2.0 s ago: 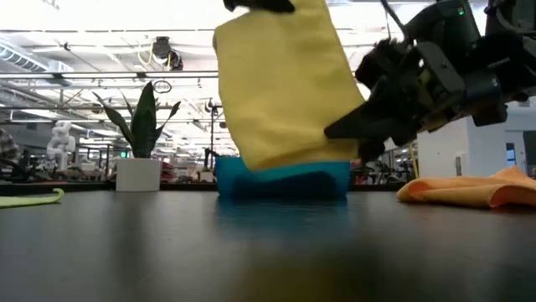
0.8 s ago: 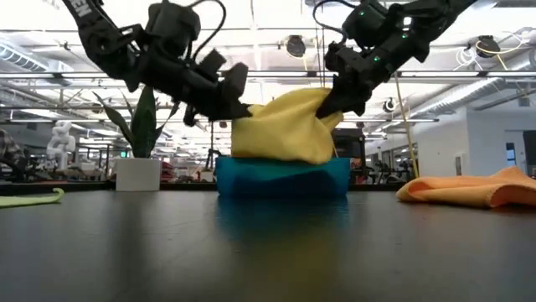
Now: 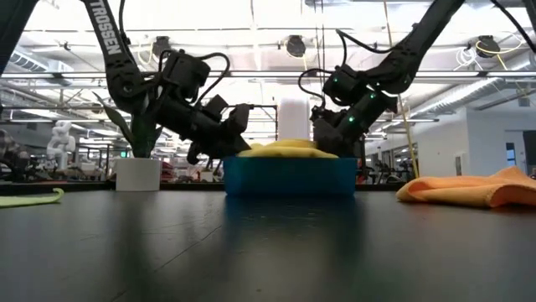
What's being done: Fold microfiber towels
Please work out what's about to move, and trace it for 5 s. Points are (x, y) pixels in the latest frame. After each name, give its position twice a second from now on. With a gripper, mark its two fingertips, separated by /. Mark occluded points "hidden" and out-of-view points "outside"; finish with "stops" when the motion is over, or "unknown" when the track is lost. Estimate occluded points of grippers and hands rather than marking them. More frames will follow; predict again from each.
orange towel: (477, 190) (477, 190) (477, 190) (477, 190) (477, 190) (478, 190) (479, 190) (478, 189) (463, 175) (430, 160) (407, 150)
left gripper: (252, 153)/(246, 154) (254, 128)/(245, 133) (259, 92)/(248, 101) (246, 39)/(243, 50) (214, 8)/(212, 15) (244, 37)/(237, 44) (290, 81)/(278, 87) (320, 104)/(305, 111) (323, 103)/(309, 111) (332, 93)/(316, 103) (336, 87)/(319, 98)
right gripper: (321, 155)/(327, 159) (317, 145)/(327, 147) (312, 129)/(321, 132) (320, 78)/(326, 82) (352, 34)/(356, 39) (394, 81)/(400, 83) (437, 149)/(446, 147) (458, 188)/(466, 186) (419, 151)/(425, 155) (374, 100)/(378, 108) (352, 68)/(354, 76)

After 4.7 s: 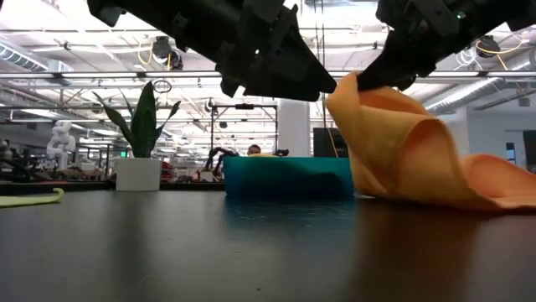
orange towel: (415, 154) (403, 147) (374, 122) (366, 117) (366, 119) (370, 121) (370, 122) (370, 122) (342, 113) (312, 119) (338, 126)
left gripper: (337, 86)/(319, 97) (335, 88)/(318, 99) (340, 80)/(322, 92) (348, 85)/(328, 96) (358, 103)/(340, 113) (368, 92)/(345, 106) (369, 92)/(342, 107) (362, 97)/(346, 105) (302, 59)/(295, 62) (218, 13)/(215, 17) (292, 2)/(279, 6)
right gripper: (357, 80)/(359, 88) (348, 59)/(351, 68) (355, 17)/(357, 24) (356, 10)/(358, 17) (357, 14)/(359, 20) (360, 18)/(361, 26) (360, 19)/(362, 27) (360, 20)/(362, 28) (351, 23)/(354, 28) (357, 13)/(361, 18) (364, 8)/(367, 14)

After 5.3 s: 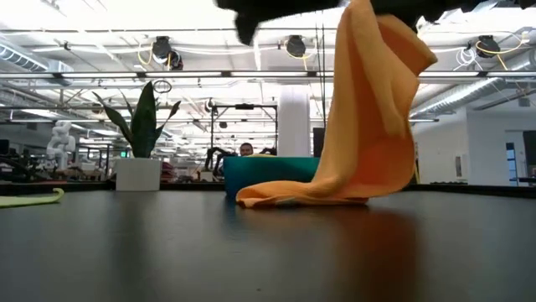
orange towel: (362, 130) (358, 141) (352, 133) (353, 134) (353, 135) (355, 141) (358, 136) (314, 92) (226, 143) (219, 165) (221, 167)
left gripper: (360, 0)/(340, 3) (371, 44)/(347, 64) (362, 75)/(328, 101) (365, 89)/(330, 112) (364, 105)/(332, 126) (378, 142)/(348, 152) (327, 81)/(322, 85) outside outside (238, 62)/(234, 65) (238, 69)/(234, 71)
right gripper: (367, 6)/(370, 12) (352, 29)/(356, 35) (347, 17)/(351, 24) (346, 21)/(350, 29) (346, 23)/(350, 32) (348, 34)/(353, 43) (356, 33)/(361, 40) outside (386, 117)/(391, 120) (382, 168)/(375, 160) (399, 177)/(389, 169)

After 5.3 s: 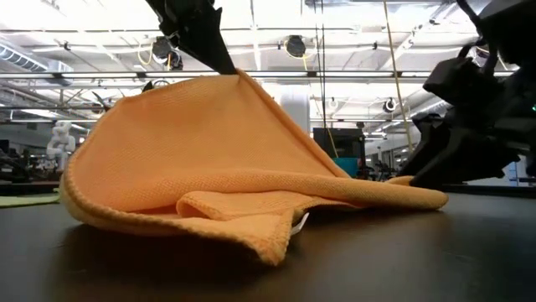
orange towel: (222, 169) (223, 168) (252, 117) (265, 110) (266, 130) (264, 158) (280, 176) (288, 184) (287, 178) (284, 165) (282, 162)
left gripper: (238, 73)/(234, 75) (239, 72)/(234, 75) outside outside outside (141, 60)/(137, 61) (167, 114)/(163, 115) (186, 139)/(183, 140) (191, 119)/(188, 121) (159, 90)/(155, 93) (122, 96)/(117, 99)
right gripper: (410, 183)/(398, 174) (400, 169)/(397, 164) outside outside outside (374, 29)/(377, 32) (359, 64)/(362, 68) (355, 83)/(358, 86) (368, 74)/(372, 77) (412, 48)/(416, 54) (445, 59)/(449, 64)

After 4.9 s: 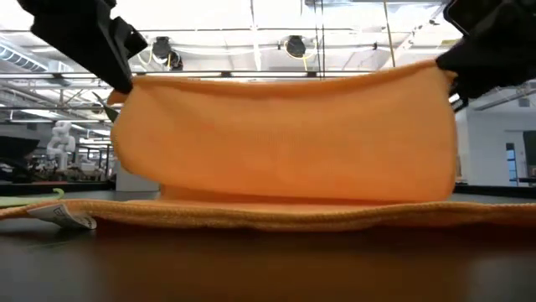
orange towel: (282, 161) (281, 165) (281, 168) (276, 186) (272, 198) stops
left gripper: (131, 90)/(126, 92) (90, 122)/(82, 126) (64, 125)/(55, 128) (76, 114)/(78, 111) (155, 111)/(158, 109) (267, 115)/(264, 120) (311, 127)/(306, 134) (337, 142)/(332, 148) (336, 102)/(330, 114) (291, 97)/(286, 111) (304, 100)/(298, 116)
right gripper: (435, 61)/(440, 66) (482, 50)/(486, 56) (523, 75)/(519, 73) (531, 96)/(511, 108) (469, 107)/(450, 122) (368, 102)/(369, 108) (349, 111)/(354, 115) (350, 122)/(355, 127) (360, 128)/(366, 132) (379, 148)/(386, 152) (392, 175)/(393, 174)

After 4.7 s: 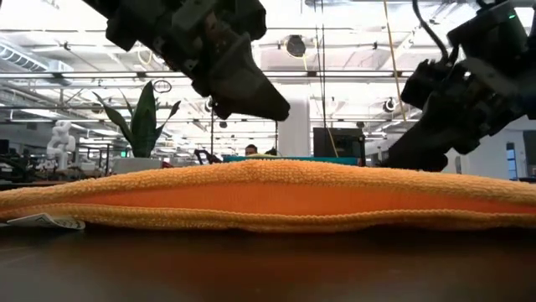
orange towel: (272, 198) (272, 198) (272, 198) (272, 198) (293, 190) (304, 184) (309, 182) (316, 177) (327, 167) (333, 161) (331, 166)
left gripper: (290, 107)/(284, 119) (313, 95)/(308, 113) (329, 92)/(321, 117) (363, 128)/(358, 151) (417, 96)/(393, 120) (414, 86)/(389, 114) (410, 87)/(394, 100) (404, 85)/(391, 91) (397, 73)/(385, 76) (388, 62)/(377, 65) (381, 72)/(370, 74)
right gripper: (378, 166)/(385, 169) (402, 181)/(398, 177) (419, 191)/(409, 183) (415, 190)/(411, 187) (405, 122)/(410, 126) (405, 99)/(410, 104) (404, 88)/(410, 93) (421, 93)/(420, 92) (454, 108)/(444, 100) (503, 138)/(486, 129) (529, 164)/(510, 154)

